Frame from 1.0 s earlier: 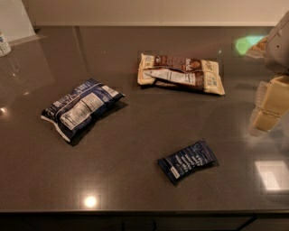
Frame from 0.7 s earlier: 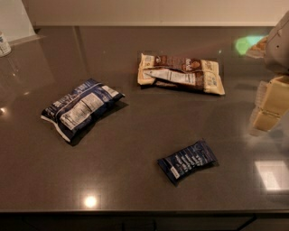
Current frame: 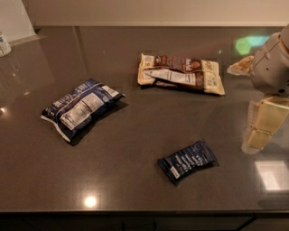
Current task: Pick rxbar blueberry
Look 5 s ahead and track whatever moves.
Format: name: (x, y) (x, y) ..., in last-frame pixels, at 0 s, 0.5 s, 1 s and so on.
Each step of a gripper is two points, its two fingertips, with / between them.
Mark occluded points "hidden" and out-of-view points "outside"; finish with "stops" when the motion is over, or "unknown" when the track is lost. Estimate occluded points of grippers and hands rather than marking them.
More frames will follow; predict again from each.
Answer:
small dark blue RXBAR blueberry bar: (187, 162) (187, 162) (187, 162) (187, 162) (187, 161) (186, 160) (184, 155) (184, 148) (183, 140) (180, 124) (178, 105)
robot gripper: (228, 70)/(248, 151) (208, 88)/(236, 166) (195, 101)/(226, 175) (185, 108)/(219, 180) (182, 116)/(213, 181) (181, 127)/(204, 176) (184, 140)/(193, 162) (187, 137)/(193, 150) (190, 134)/(193, 139) (186, 117)/(189, 122) (184, 97)/(186, 103)

